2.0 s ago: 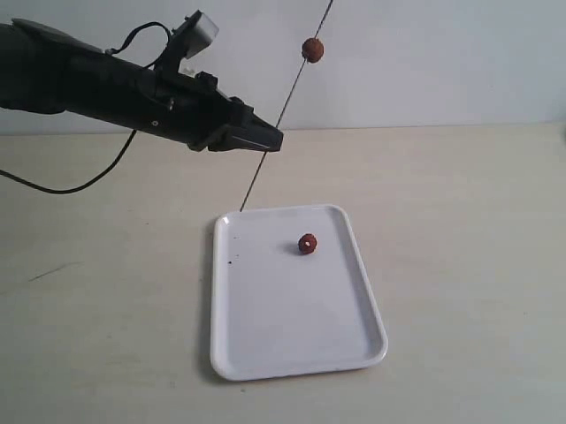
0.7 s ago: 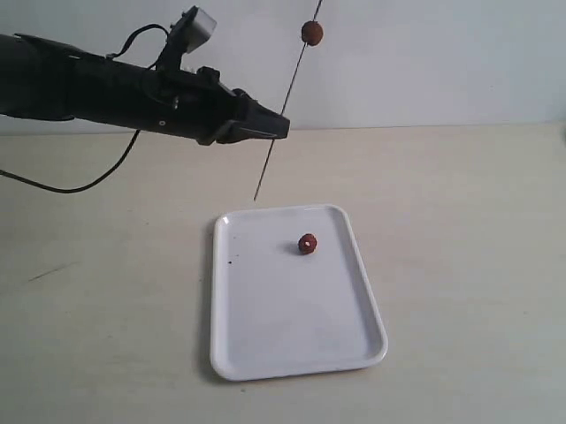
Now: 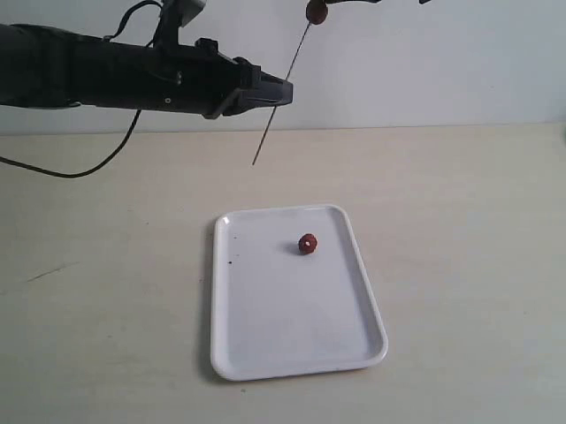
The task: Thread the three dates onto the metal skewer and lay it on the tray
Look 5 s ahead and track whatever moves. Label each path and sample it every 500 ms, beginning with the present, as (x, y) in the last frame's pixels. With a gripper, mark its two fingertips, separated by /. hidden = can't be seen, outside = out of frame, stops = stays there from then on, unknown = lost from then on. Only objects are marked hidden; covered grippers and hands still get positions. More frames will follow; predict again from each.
thin metal skewer: (295, 60) (295, 62) (295, 64) (294, 69) (272, 82) (218, 125) (170, 158) (148, 151) (148, 147) (147, 144) (147, 142)
red date: (317, 11) (314, 19) (311, 28) (310, 37) (286, 57) (235, 109) (193, 140) (170, 134) (169, 130) (167, 127) (168, 125)
dark red date: hidden hidden (322, 1) (323, 6) (301, 29) (252, 87) (212, 123) (188, 117) (186, 112) (185, 109) (185, 107)
robot's left gripper: (292, 92)/(293, 92) (291, 96)/(292, 95) (290, 99)/(291, 99) (288, 103)/(290, 103) (274, 120)/(275, 120) (199, 172)/(200, 172) (151, 183)/(152, 183) (134, 177)/(135, 178) (133, 175)/(134, 175) (133, 173)/(134, 173) (135, 168)/(136, 169)
robot's right gripper: outside (303, 3)/(330, 14) outside outside/(342, 8) (320, 11)/(374, 19) (326, 109)/(372, 103) (320, 218)/(318, 176) (335, 226)/(303, 195) (325, 240)/(289, 213) (327, 262)/(292, 237) (321, 257)/(292, 236)

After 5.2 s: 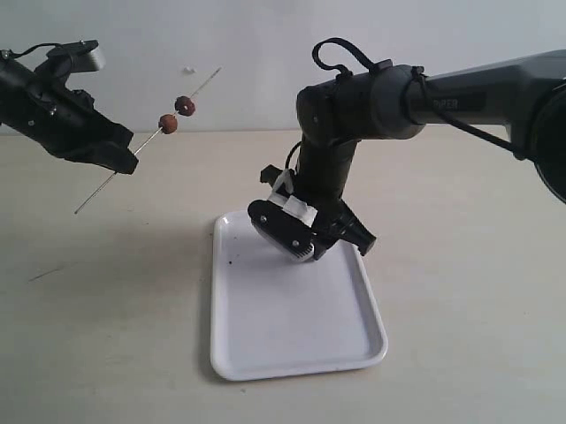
thin metal skewer: (148, 140) (148, 140) (148, 140) (148, 140) (149, 140) (163, 145) (178, 150) (193, 155) (225, 146) (258, 137) (274, 136)
red date: (168, 124) (168, 124) (168, 124) (168, 124) (168, 124) (184, 129) (200, 134) (216, 139) (246, 130) (276, 121) (291, 120)
dark red date: (185, 106) (185, 106) (185, 106) (185, 106) (185, 106) (202, 111) (218, 116) (235, 121) (265, 111) (296, 101) (310, 99)
red date: hidden hidden hidden hidden hidden hidden hidden (347, 45) (357, 45) (367, 46) (365, 46)
robot's left gripper: (135, 168)/(136, 168) (135, 168)/(136, 168) (135, 168)/(136, 168) (135, 168)/(136, 168) (135, 168)/(137, 168) (137, 166)/(138, 167) (138, 166)/(139, 166) (172, 184)/(173, 184) (218, 187)/(219, 187) (249, 177)/(250, 177) (252, 175)/(253, 175)
robot's right gripper: (320, 256)/(293, 235) (322, 255)/(297, 234) (323, 254)/(299, 233) (320, 252)/(302, 236) (315, 253)/(301, 239) (312, 253)/(301, 240) (286, 223)/(282, 208) (340, 50)/(346, 54) (387, 63)/(390, 71) (386, 41)/(387, 52) (358, 43)/(359, 55)

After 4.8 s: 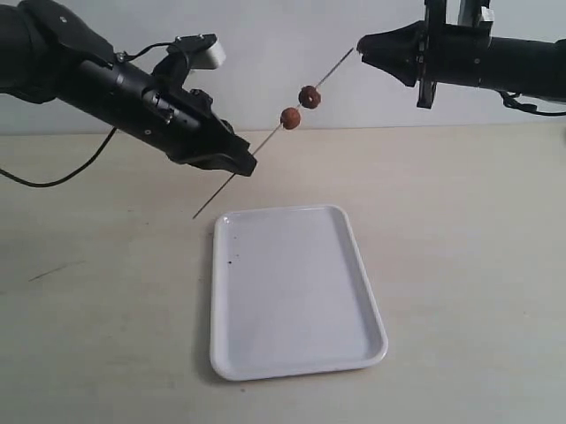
thin metal skewer: (273, 133) (276, 140) (277, 139) (279, 135) (286, 125) (296, 103) (298, 98) (299, 92) (298, 103) (275, 149) (265, 210)
red date: (290, 117) (292, 124) (294, 123) (297, 119) (303, 109) (312, 89) (313, 84) (314, 78) (314, 89) (292, 133) (282, 189)
dark red date: (310, 96) (311, 104) (313, 103) (316, 98) (322, 88) (332, 69) (332, 63) (332, 57) (333, 69) (309, 117) (294, 174)
red date: (366, 46) (362, 47) (361, 47) (361, 46) (359, 45) (352, 43) (348, 41) (345, 39) (345, 53) (320, 104) (301, 163)
robot's left gripper: (252, 169)/(253, 169) (254, 176)/(255, 176) (256, 176)/(257, 177) (256, 172)/(257, 173) (266, 158)/(267, 159) (279, 135)/(280, 135) (279, 123)/(280, 124) (279, 123)/(280, 124) (278, 135)/(279, 135) (259, 174)/(261, 174) (260, 232)/(261, 232)
robot's right gripper: (363, 43)/(364, 54) (358, 43)/(359, 55) (358, 43)/(359, 55) (358, 43)/(359, 55) (359, 40)/(360, 51) (347, 40)/(348, 52) (341, 33)/(344, 64) (340, 33)/(345, 65) (353, 43)/(359, 75) (360, 39)/(368, 53) (352, 87)/(352, 87)

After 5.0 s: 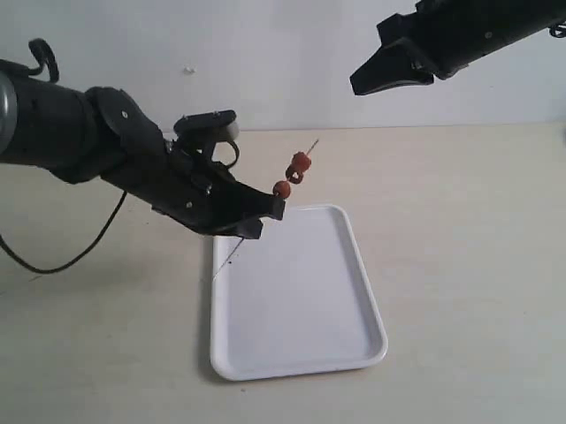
thin metal skewer: (265, 210) (280, 240) (288, 265) (291, 283) (309, 289) (327, 293) stops
red date: (282, 189) (288, 215) (292, 238) (294, 254) (309, 256) (330, 261) (334, 262) stops
dark red date: (294, 174) (294, 196) (296, 217) (297, 234) (312, 237) (329, 241) stops
red date: (301, 163) (297, 182) (296, 202) (296, 219) (312, 222) (331, 228) stops
robot's left gripper: (260, 232)/(261, 232) (279, 268)/(281, 268) (301, 283)/(303, 283) (297, 306)/(299, 306) (279, 307)/(323, 300) (278, 284)/(322, 284) (161, 166)/(162, 166) outside outside outside outside
robot's right gripper: (352, 87)/(352, 87) (357, 88)/(357, 88) (361, 93)/(362, 93) (360, 112)/(361, 112) (359, 113)/(360, 113) (362, 112)/(363, 112) (407, 56)/(408, 56) (555, 59)/(556, 58) outside outside outside

